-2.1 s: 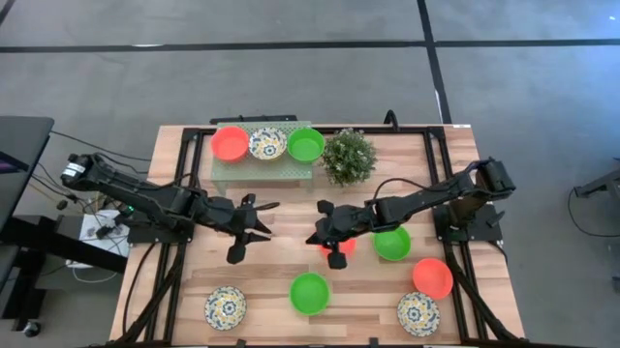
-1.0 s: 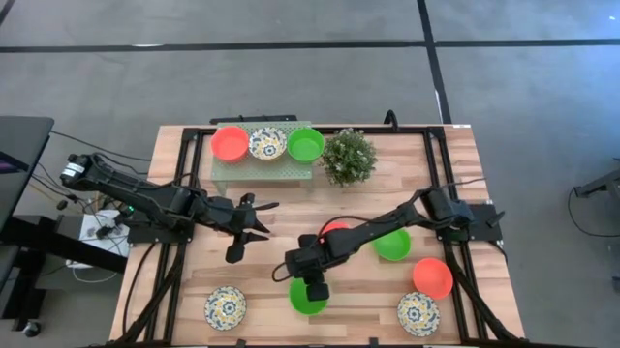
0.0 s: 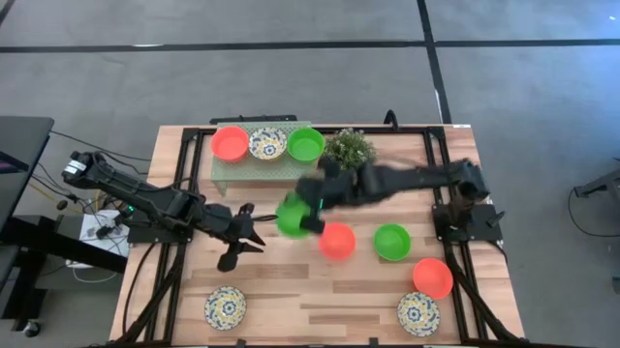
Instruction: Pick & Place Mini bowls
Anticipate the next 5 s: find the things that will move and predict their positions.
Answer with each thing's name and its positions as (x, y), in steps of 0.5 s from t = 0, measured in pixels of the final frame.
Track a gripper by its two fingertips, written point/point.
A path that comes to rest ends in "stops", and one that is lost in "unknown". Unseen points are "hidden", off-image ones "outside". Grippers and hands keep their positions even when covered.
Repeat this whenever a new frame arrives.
green plastic bowl: (294, 215) (306, 142) (307, 139) (308, 141) (306, 143) stops
robot's left gripper: (264, 246)/(262, 251) (264, 247)/(262, 252) (264, 246)/(262, 252) (264, 246)/(262, 252) (264, 246)/(262, 252) (264, 246)/(262, 252) (264, 246)/(262, 252) (263, 248)/(262, 254) (235, 269)/(233, 274) (225, 280)/(223, 285) (227, 284)/(225, 289)
robot's right gripper: (302, 192)/(302, 192) (317, 126)/(317, 126) (317, 124)/(317, 124) (315, 125)/(315, 125) (315, 131)/(315, 131) (314, 132)/(317, 129) (300, 127)/(303, 123) (287, 153)/(288, 147) (295, 196)/(295, 190) (290, 208)/(289, 203) (289, 201)/(289, 196)

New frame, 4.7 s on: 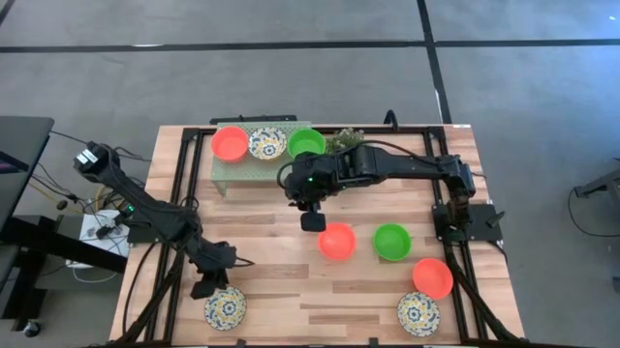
floral patterned bowl: (225, 308) (225, 305) (239, 294) (260, 245) (268, 176) (266, 147) (266, 137) (266, 139) stops
robot's left gripper: (226, 284)/(225, 288) (227, 284)/(226, 288) (242, 274)/(242, 274) (257, 224)/(257, 225) (256, 161)/(256, 161) (248, 134)/(248, 134) (249, 125)/(249, 125) (251, 134)/(252, 134) (250, 134)/(252, 134) (251, 133)/(253, 134) (245, 126)/(246, 127)
robot's right gripper: (290, 206)/(289, 201) (289, 201)/(289, 196) (289, 201)/(289, 196) (292, 202)/(292, 197) (301, 204)/(301, 199) (305, 205)/(306, 200) (306, 205)/(306, 200) (306, 205)/(306, 200) (306, 205)/(306, 200) (306, 206)/(306, 201) (308, 211)/(308, 206)

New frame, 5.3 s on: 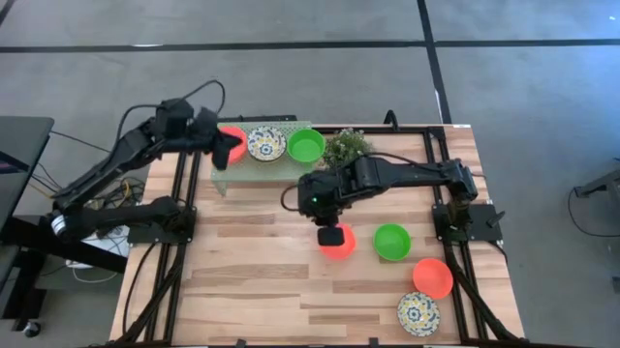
red plastic bowl: (337, 242) (337, 242) (337, 241) (337, 240) (336, 239) (334, 236) (331, 234) (330, 233) (328, 231) (313, 237) (294, 245)
robot's left gripper: (241, 140)/(242, 142) (252, 193)/(252, 196) (253, 209)/(253, 212) (255, 208)/(255, 210) (256, 207)/(255, 209) (257, 206)/(256, 209) (257, 206)/(256, 209) (257, 206)/(256, 209) (255, 216)/(254, 219) (261, 244)/(259, 246) (278, 245)/(274, 251)
robot's right gripper: (313, 222)/(312, 217) (330, 248)/(329, 243) (340, 260)/(339, 255) (336, 261)/(335, 257) (333, 260)/(332, 256) (332, 257)/(332, 256) (330, 257)/(330, 251) (331, 253)/(331, 247) (332, 249)/(331, 248) (311, 253)/(311, 253) (295, 264)/(295, 264)

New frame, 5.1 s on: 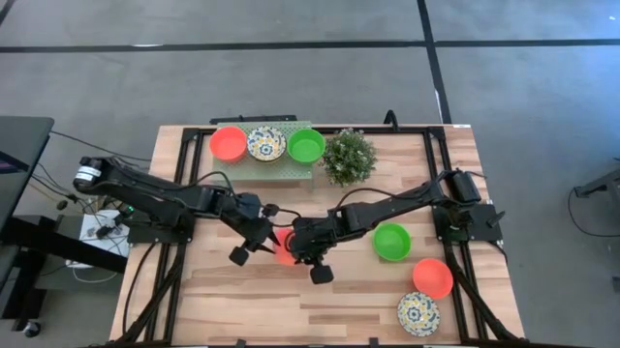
red plastic bowl: (291, 246) (290, 245) (283, 243) (274, 242) (248, 196) (228, 148) (216, 136) (224, 138) stops
robot's left gripper: (279, 246)/(274, 253) (277, 254)/(275, 256) (273, 263)/(273, 263) (263, 257)/(263, 257) (244, 215)/(244, 215) (233, 168)/(233, 169) (223, 157)/(223, 157) (226, 157)/(227, 158) (228, 159)/(229, 161) (227, 153)/(228, 159) (228, 162)/(230, 168)
robot's right gripper: (295, 264)/(295, 264) (291, 264)/(290, 261) (288, 258)/(286, 253) stops

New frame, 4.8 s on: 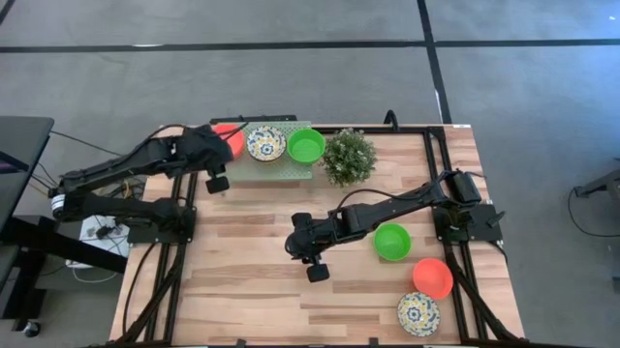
robot's left gripper: (226, 153)/(228, 160) (234, 192)/(234, 199) (258, 229)/(256, 235) (260, 234)/(258, 240) (260, 233)/(259, 240) (265, 232)/(263, 239) stops
robot's right gripper: (292, 258)/(291, 254) (288, 258)/(287, 254) (279, 253)/(278, 249) (278, 252)/(277, 247) (284, 259)/(282, 246) (331, 254)/(333, 243) (364, 247)/(366, 238) (383, 238)/(388, 232) (377, 254)/(381, 248) stops

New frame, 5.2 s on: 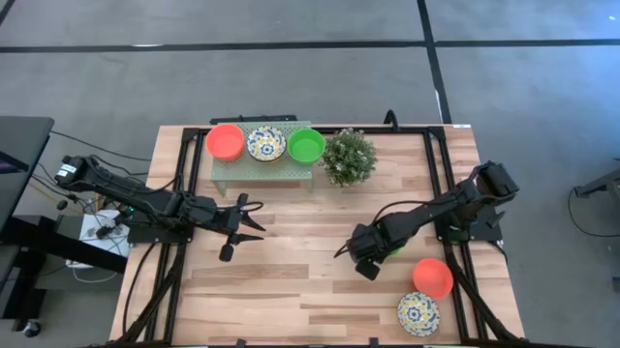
green plastic bowl: (386, 238) (348, 237) (323, 200) (312, 155) (309, 144) (307, 142) (306, 140) (306, 139) (306, 142) stops
robot's right gripper: (373, 254)/(373, 254) (343, 254)/(343, 254) (322, 223)/(322, 223) (310, 176)/(310, 175) (310, 158)/(310, 158) (312, 150)/(312, 150) (311, 153)/(311, 153) (314, 154)/(314, 154) (313, 157)/(313, 157) stops

